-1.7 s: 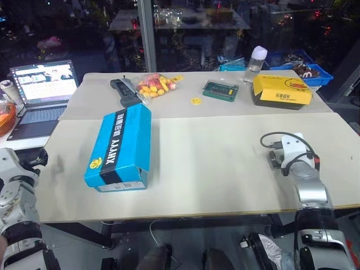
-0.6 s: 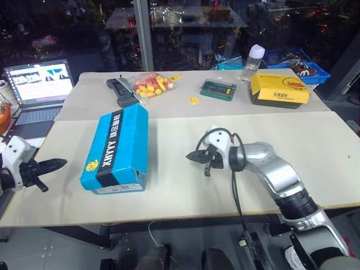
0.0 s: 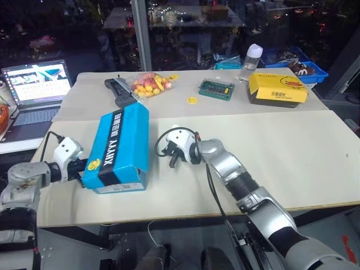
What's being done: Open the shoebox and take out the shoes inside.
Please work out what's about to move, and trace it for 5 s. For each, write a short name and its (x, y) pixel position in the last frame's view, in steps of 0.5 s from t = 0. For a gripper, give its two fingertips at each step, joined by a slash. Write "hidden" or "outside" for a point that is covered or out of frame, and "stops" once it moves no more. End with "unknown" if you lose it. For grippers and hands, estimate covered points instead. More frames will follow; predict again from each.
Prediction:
blue shoebox: (119, 147) (154, 145) (182, 144) (184, 144) (184, 143) (174, 140) (163, 150) (159, 150) stops
left gripper: (104, 160)/(103, 158) (132, 157)/(131, 155) (145, 153)/(143, 151) (139, 174)/(138, 172) (137, 190)/(135, 188) (144, 189)/(142, 187) (137, 174)/(135, 172) (127, 157)/(123, 148) (121, 149)/(115, 133) (121, 152)/(113, 133) (124, 154)/(114, 135)
right gripper: (161, 152)/(163, 150) (192, 156)/(193, 154) (216, 159)/(218, 157) (215, 155)/(216, 153) (202, 141)/(203, 138) (161, 94)/(161, 91) (179, 101)/(181, 98) (188, 119)/(191, 110) (187, 137)/(192, 122) (173, 154)/(179, 135) (173, 148)/(177, 139)

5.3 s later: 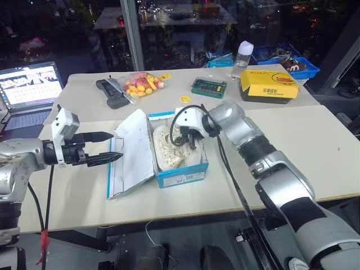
cream clog shoe: (187, 143) (203, 124) (237, 120) (261, 130) (265, 131) (267, 132) (266, 131) (263, 131) stops
cream clog shoe: (168, 147) (168, 139) (167, 143) (167, 145) (167, 145) (167, 145) (166, 145) (163, 146) (168, 142) (172, 146) (172, 146)
left gripper: (124, 155)/(114, 136) (126, 154)/(116, 136) (128, 155)/(118, 136) (128, 155)/(119, 136) (131, 158)/(121, 139) (133, 164)/(124, 145) (131, 163)/(122, 144) (126, 155)/(116, 136) (124, 152)/(114, 132) (127, 154)/(118, 135) (128, 155)/(118, 136)
right gripper: (173, 143)/(175, 141) (194, 113)/(196, 111) (240, 106)/(242, 103) (262, 109)/(261, 103) (227, 116)/(226, 104) (173, 145)/(177, 129) (167, 144)/(171, 130) (165, 138)/(168, 132) (166, 122)/(168, 119) (167, 128)/(171, 117) (169, 154)/(171, 134)

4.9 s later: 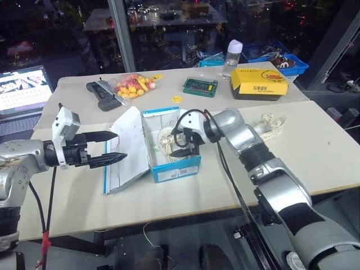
cream clog shoe: (262, 130) (260, 130) (258, 130) (258, 130) (267, 133) (267, 133) (267, 133) (267, 133) (267, 133) (269, 135) (270, 135)
cream clog shoe: (172, 146) (171, 145) (170, 144) (160, 133) (210, 59) (264, 105) (287, 133) (284, 148) (280, 146) (277, 158) (278, 160)
left gripper: (128, 155)/(118, 135) (129, 158)/(119, 138) (129, 160)/(120, 141) (130, 159)/(121, 140) (133, 159)/(124, 140) (138, 159)/(129, 140) (139, 159)/(130, 140) (138, 159)/(130, 140) (140, 160)/(131, 141) (140, 163)/(130, 144) (113, 148)/(89, 146)
right gripper: (169, 155)/(171, 133) (170, 149)/(172, 137) (170, 143)/(172, 141) (164, 119)/(165, 117) (218, 47)/(220, 43) (273, 92)/(274, 89) (292, 119)/(294, 115) (283, 137)/(285, 134) (278, 119)/(291, 107) (246, 131)/(263, 118) (234, 149)/(240, 144)

